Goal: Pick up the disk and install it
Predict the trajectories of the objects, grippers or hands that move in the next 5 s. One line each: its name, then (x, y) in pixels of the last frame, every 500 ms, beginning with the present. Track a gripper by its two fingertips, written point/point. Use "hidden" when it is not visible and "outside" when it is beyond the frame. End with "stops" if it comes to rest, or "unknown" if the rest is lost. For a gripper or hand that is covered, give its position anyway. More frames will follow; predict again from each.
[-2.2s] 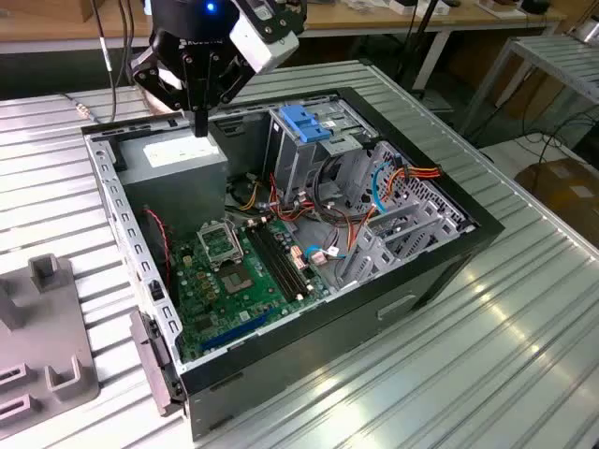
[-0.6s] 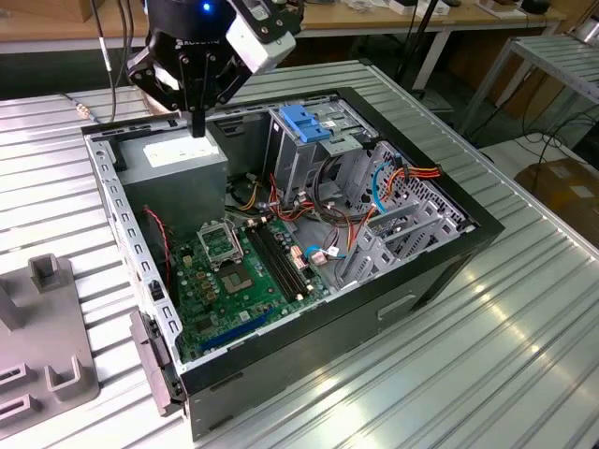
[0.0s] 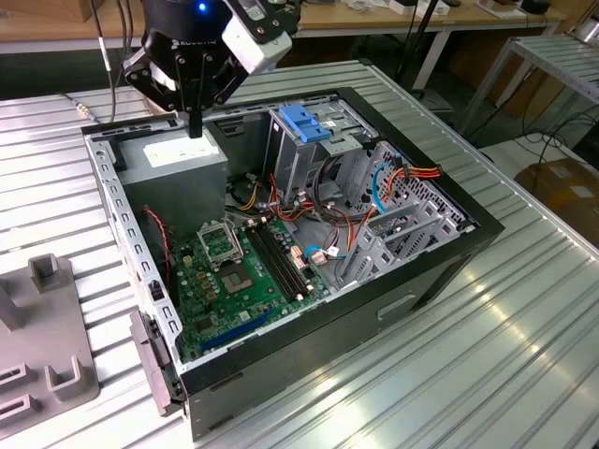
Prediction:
gripper: (196, 136)/(196, 136) (194, 136)/(194, 136) (192, 137)/(192, 137) (189, 137)/(189, 137) (187, 138)/(187, 138) (184, 138)/(184, 138) (182, 139)/(182, 139) (180, 139)/(180, 139) (177, 140)/(177, 140) stops

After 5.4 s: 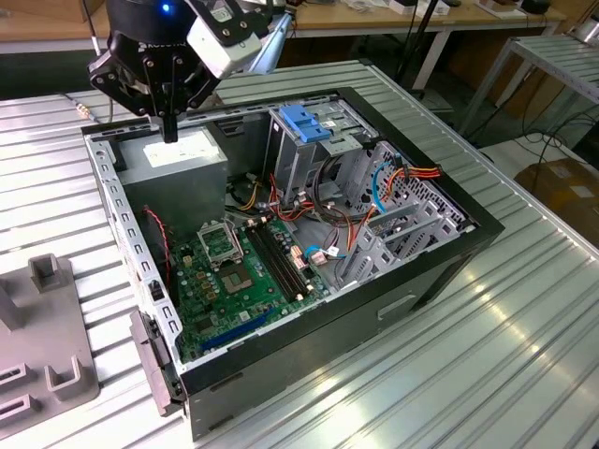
gripper: (172, 141)/(172, 141) (170, 141)/(170, 141) (168, 142)/(167, 142) (164, 142)/(164, 142) (160, 143)/(160, 143) (156, 144)/(156, 144) (152, 145)/(152, 145) (147, 146)/(147, 146) (143, 147)/(142, 147) (139, 148)/(139, 148) (134, 149)/(134, 149)

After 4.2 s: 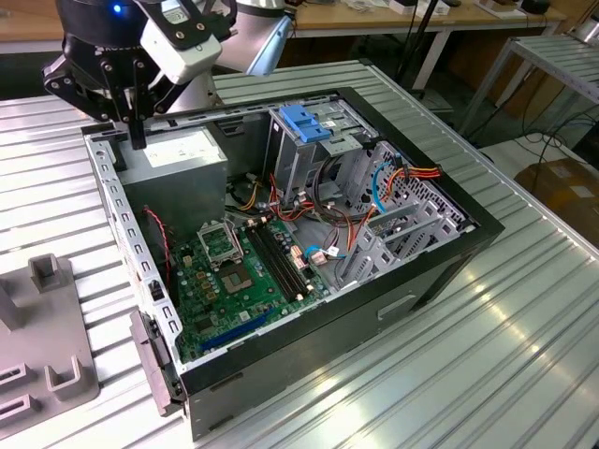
gripper: (141, 147)/(141, 147) (137, 148)/(137, 148) (133, 149)/(132, 149) (128, 150)/(128, 150) (124, 151)/(124, 151) (120, 152)/(120, 152) (116, 152)/(116, 153) (112, 153)/(112, 153) (108, 154)/(108, 154) (104, 155)/(103, 155) (99, 156)/(99, 156)

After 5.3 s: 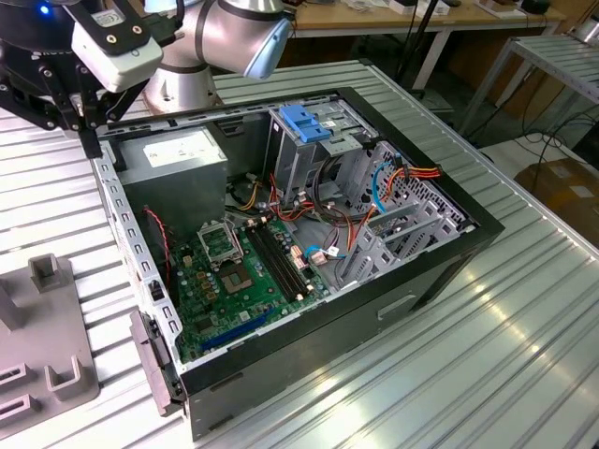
gripper: (97, 157)/(97, 157) (92, 158)/(92, 158) (89, 158)/(88, 158) (84, 159)/(84, 159) (80, 160)/(80, 160) (76, 161)/(75, 161) (71, 162)/(71, 162) (66, 163)/(65, 163) (61, 164)/(60, 164) (56, 165)/(56, 165) (51, 166)/(50, 166)

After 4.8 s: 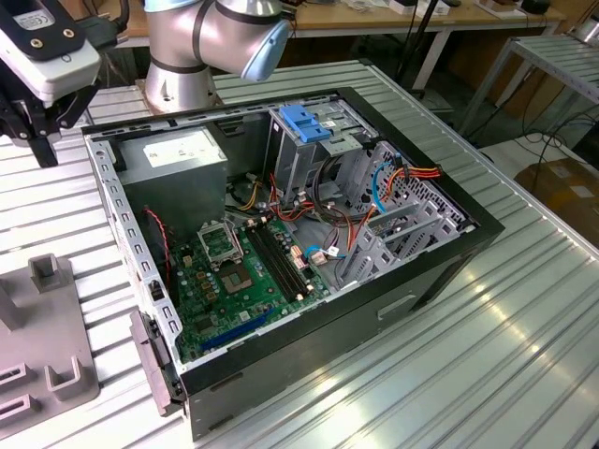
gripper: (53, 166)/(53, 166) (47, 167)/(47, 167) (41, 168)/(41, 169) (36, 170)/(36, 170) (31, 171)/(31, 171) (27, 172)/(27, 172) (22, 173)/(22, 173) (17, 174)/(17, 174) (12, 175)/(12, 175) (7, 176)/(6, 176) (2, 177)/(2, 177)

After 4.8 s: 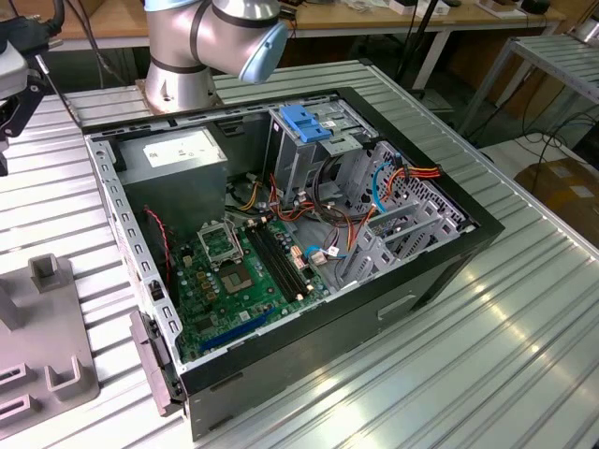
gripper: (4, 177)/(4, 177) outside outside outside outside outside outside outside outside outside outside

